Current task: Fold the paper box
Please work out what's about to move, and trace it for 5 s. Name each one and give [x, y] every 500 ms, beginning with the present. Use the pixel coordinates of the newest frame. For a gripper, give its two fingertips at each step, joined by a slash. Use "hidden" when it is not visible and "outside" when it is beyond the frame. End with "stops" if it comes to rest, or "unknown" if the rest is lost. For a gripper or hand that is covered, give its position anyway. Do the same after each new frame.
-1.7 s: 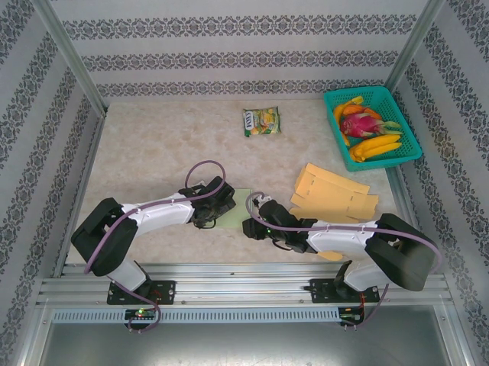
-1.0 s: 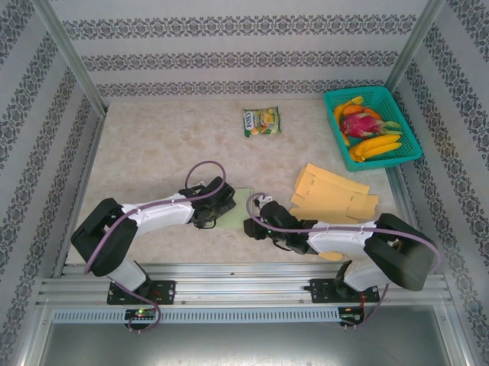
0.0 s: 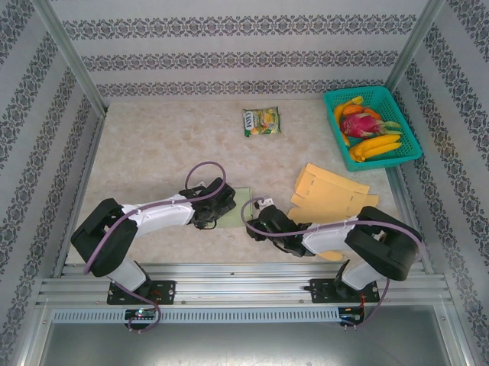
robot's left gripper: [207, 218]/[227, 204] [206, 217]/[227, 203] [214, 217]/[237, 208] [216, 178]/[241, 175] [227, 184]/[246, 182] [229, 187]/[248, 184] [213, 191]/[236, 184] [208, 214]/[230, 208] [213, 218]/[235, 213] [219, 220]/[242, 215] [203, 202]/[225, 192]
robot's right gripper: [249, 223]/[255, 222] [248, 219]/[254, 217] [261, 205]/[269, 205] [261, 207]/[261, 207] [257, 204]/[257, 204] [256, 204]/[256, 204] [259, 194]/[259, 194] [260, 225]/[260, 225] [255, 233]/[255, 233] [246, 230]/[246, 230] [239, 230]/[240, 230]

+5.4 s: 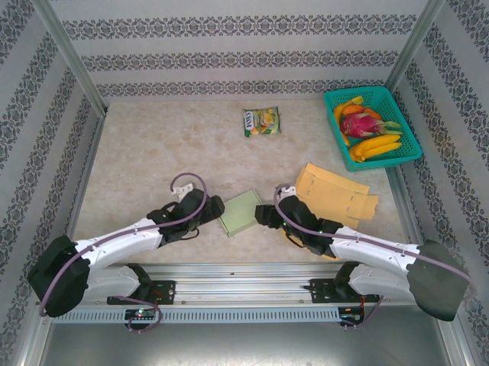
light green paper box: [241, 213] [241, 213] [239, 204] [231, 177] [218, 158] [204, 153] [199, 154] stops
robot's left gripper: [196, 213]/[218, 204] [209, 223]/[230, 215] [216, 206]/[232, 200] [212, 172]/[227, 164] [197, 149]/[211, 140] [182, 153]/[196, 143] [178, 151]/[194, 139] [168, 146]/[186, 132] [182, 175]/[204, 165] [194, 194]/[218, 189] [191, 196]/[215, 192]
robot's right gripper: [258, 208]/[273, 207] [255, 206]/[270, 206] [250, 200]/[261, 200] [244, 181]/[253, 182] [230, 157]/[238, 159] [215, 146]/[223, 148] [211, 153]/[220, 155] [219, 157]/[230, 158] [267, 168]/[286, 169] [295, 172]/[311, 174] [297, 176]/[304, 177]

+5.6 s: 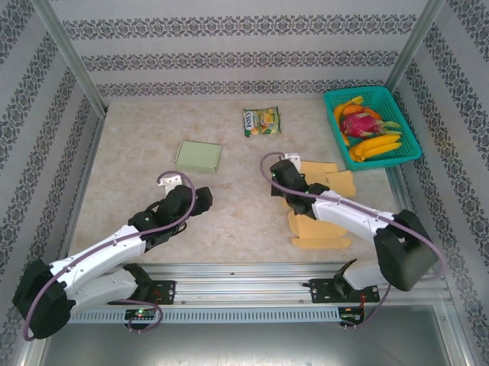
orange cardboard box blank: [317, 203] [309, 207] [301, 212] [296, 214] [282, 214] [261, 203] [248, 196] stops
robot's left gripper: [181, 198]/[205, 192] [179, 203]/[202, 195] [215, 208]/[238, 202] [241, 209]/[256, 205] [242, 192]/[243, 192] [208, 168]/[208, 168] [213, 170]/[213, 170] stops
robot's right gripper: [283, 178]/[283, 178] [246, 197]/[257, 195] [286, 199]/[302, 197] [289, 205]/[304, 203] [285, 206]/[303, 202] [268, 178]/[284, 169] [262, 151]/[267, 140] [263, 163]/[266, 154] [266, 166]/[268, 159] [269, 162]/[273, 152] [269, 165]/[272, 157]

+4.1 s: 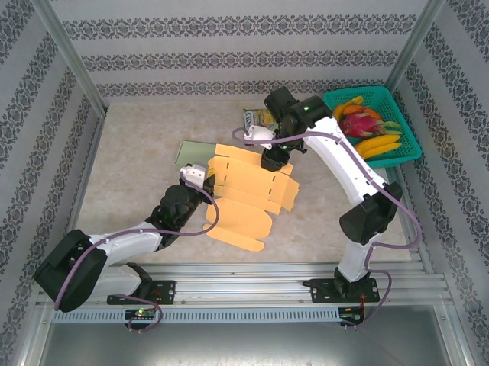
orange cardboard box blank: [248, 196] [248, 195] [248, 195] [248, 197] [248, 197] [245, 198] [244, 200] [241, 196] [240, 197] [244, 203] [246, 207]
robot's left gripper: [212, 170]/[212, 170] [212, 170]/[213, 170] [212, 169]/[212, 170] [211, 170]/[212, 170] [195, 166]/[202, 165] [227, 182]/[232, 182] [236, 182]/[243, 183] [207, 158]/[214, 156] [206, 161]/[213, 160] [214, 164]/[221, 164] [238, 172]/[244, 173]
robot's right gripper: [266, 167]/[269, 159] [269, 161]/[273, 151] [269, 165]/[272, 159] [270, 164]/[270, 164] [275, 171]/[275, 171] [277, 175]/[277, 175] [277, 173]/[277, 173] [274, 176]/[274, 176] stops

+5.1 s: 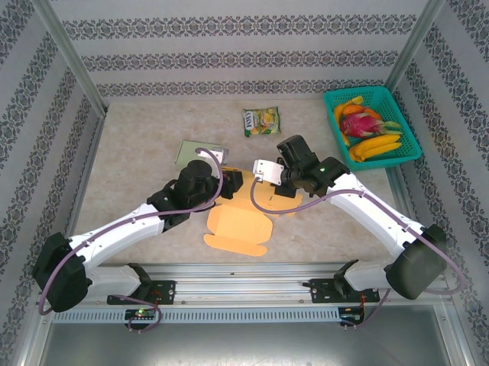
robot's left gripper: [237, 173]/[243, 174] [207, 160]/[214, 159] [216, 163]/[223, 163] [238, 171]/[244, 171] [245, 169]/[251, 170] [227, 167]/[233, 167] [232, 200]/[239, 202] [216, 185]/[223, 186] [206, 188]/[218, 188] [213, 191]/[223, 191] [230, 199]/[240, 198]

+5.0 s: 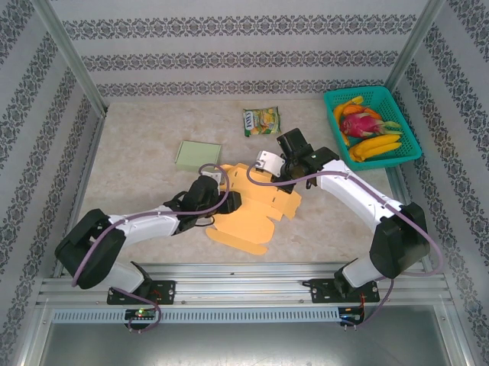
orange cardboard box blank: [251, 207] [249, 207] [247, 207] [248, 215] [254, 220] [250, 218] [246, 215] [245, 213] [246, 213] [248, 215] [250, 216]
robot's left gripper: [230, 199]/[240, 198] [226, 192]/[237, 191] [185, 192]/[198, 190] [185, 199]/[200, 201] [199, 199]/[212, 204] [193, 199]/[205, 202] [177, 199]/[190, 199] [183, 207]/[196, 208] [192, 208]/[203, 210] [200, 207]/[211, 210] [214, 202]/[224, 204]
robot's right gripper: [274, 178]/[274, 178] [273, 178]/[273, 178] [273, 178]/[273, 178] [262, 178]/[262, 178] [263, 184]/[263, 184] [259, 179]/[259, 179] [250, 182]/[250, 182] [252, 187]/[252, 187] [252, 186]/[252, 186] [252, 185]/[252, 185] [256, 184]/[256, 184]

